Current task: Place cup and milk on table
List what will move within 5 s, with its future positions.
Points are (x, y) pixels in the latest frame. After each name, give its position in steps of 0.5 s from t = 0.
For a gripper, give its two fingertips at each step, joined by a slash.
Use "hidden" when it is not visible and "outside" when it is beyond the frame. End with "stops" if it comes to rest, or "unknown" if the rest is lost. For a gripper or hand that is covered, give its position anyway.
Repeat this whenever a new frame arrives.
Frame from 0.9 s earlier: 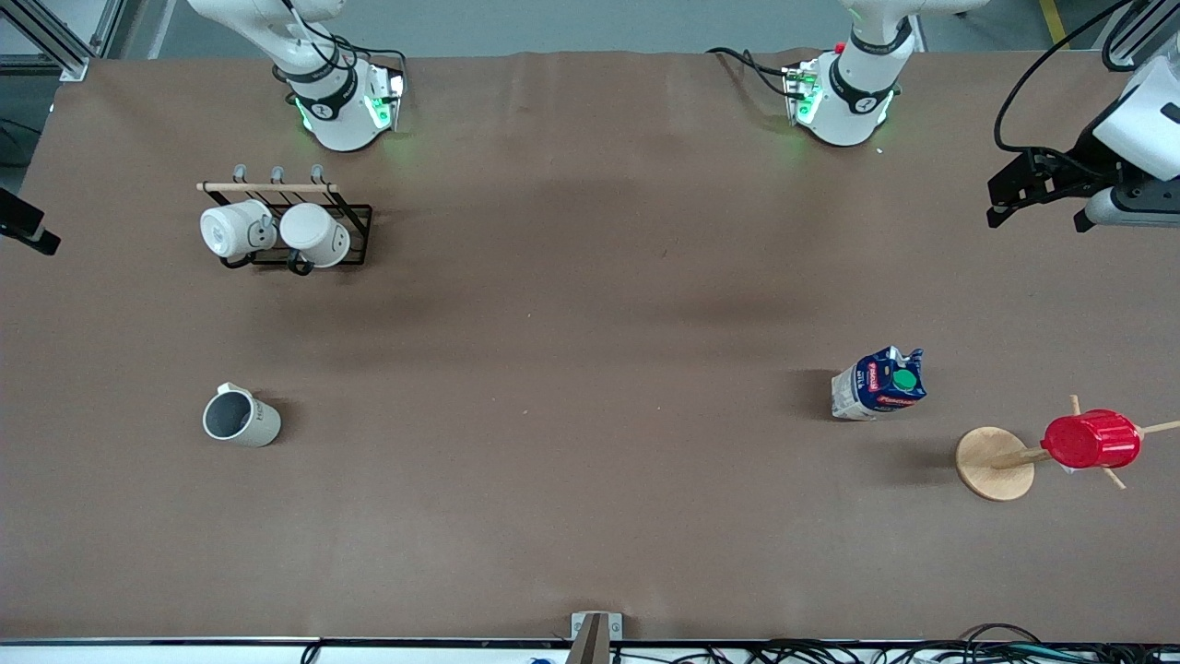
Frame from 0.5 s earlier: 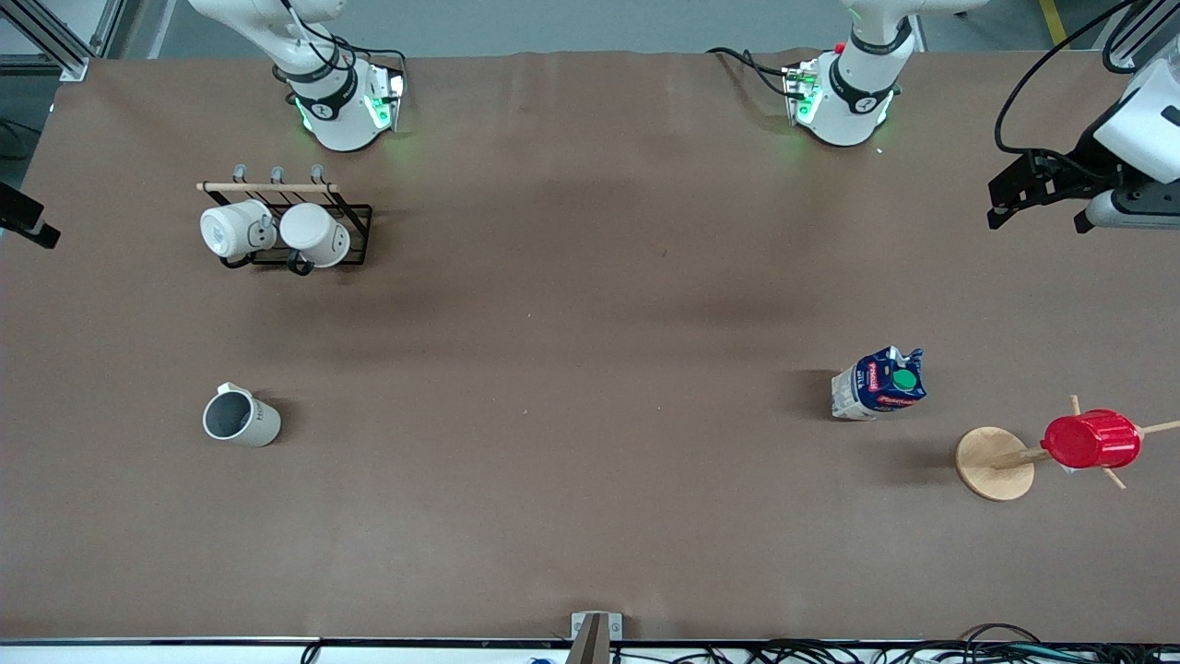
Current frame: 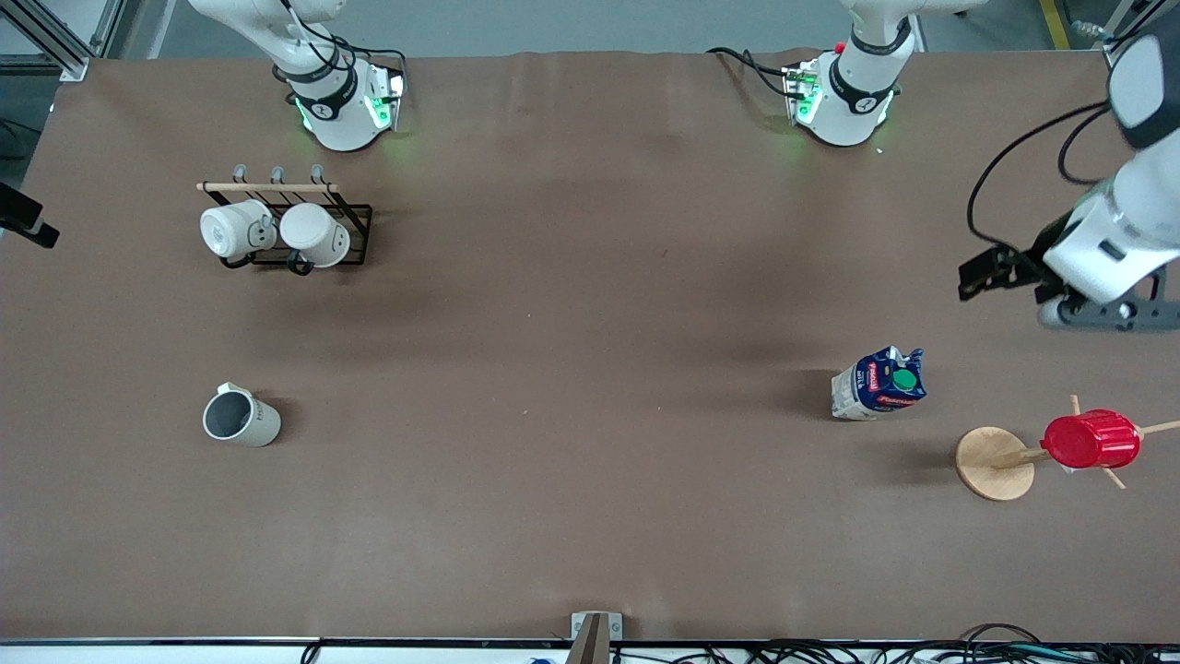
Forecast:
grey mug: (240, 417) (240, 417) (240, 417) (240, 417) (240, 417) (248, 415) (304, 403) (419, 380) (519, 363) (581, 360) (584, 360)
blue milk carton: (878, 386) (878, 386) (878, 386) (878, 386) (878, 386) (875, 386) (865, 389) (855, 387) (848, 387) (809, 383) (750, 376)
robot's left gripper: (964, 293)/(1034, 295) (906, 363)/(966, 360) (878, 378)/(934, 375) (868, 375)/(919, 372) (874, 376)/(905, 375) (877, 378)/(903, 377) (866, 379)/(893, 379) (862, 380)/(885, 380) (857, 379)/(881, 380) (818, 374)/(841, 374) (760, 365)/(784, 364)
robot's right gripper: outside/(52, 238) (2, 286)/(77, 291) (114, 402)/(176, 397) (165, 423)/(217, 408) (181, 437)/(229, 418) (204, 435)/(229, 424) (264, 411)/(266, 411) (390, 381)/(393, 381) (501, 356)/(505, 357) (558, 351)/(562, 352) (549, 352)/(579, 357)

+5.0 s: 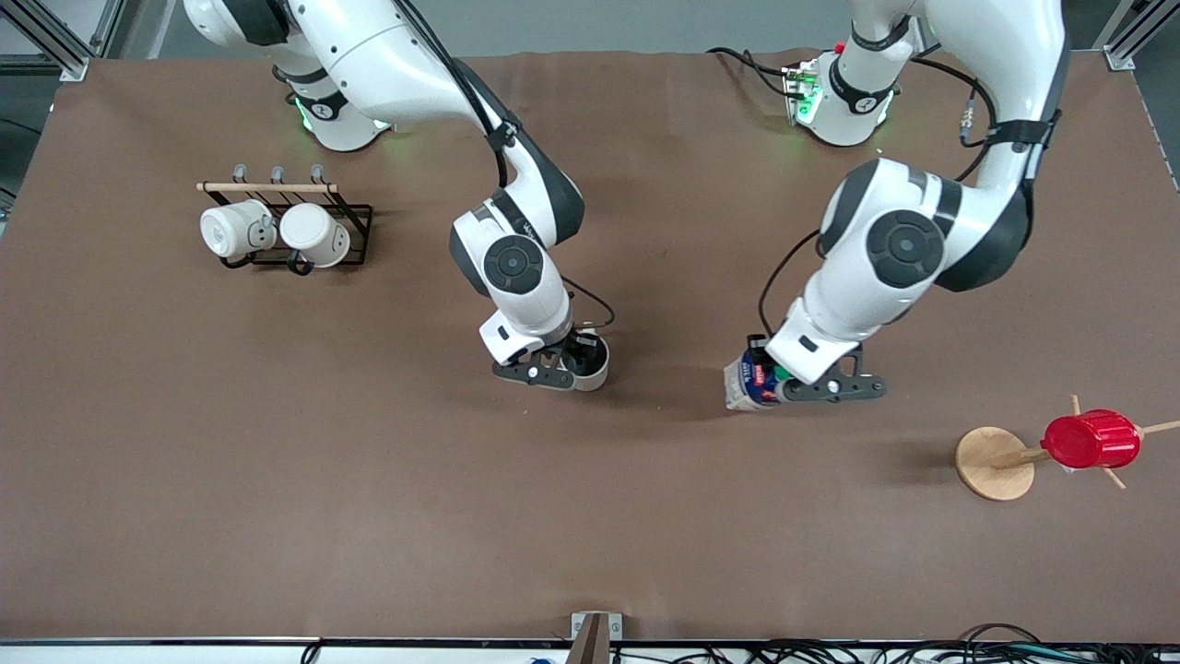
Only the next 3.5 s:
blue milk carton: (758, 378) (676, 360) (662, 357) (651, 354) stops
robot's left gripper: (767, 366)/(791, 365) (675, 347)/(699, 345) (646, 345)/(669, 344) (646, 348)/(671, 348) (632, 351)/(686, 350) (699, 363)/(764, 358) (903, 313)/(983, 303) (990, 244)/(1070, 241)
robot's right gripper: (550, 352)/(577, 356) (509, 368)/(561, 380) (321, 380)/(382, 398) (159, 338)/(225, 354) (52, 262)/(122, 278) (11, 243)/(83, 258) outside/(43, 251) outside/(63, 245)

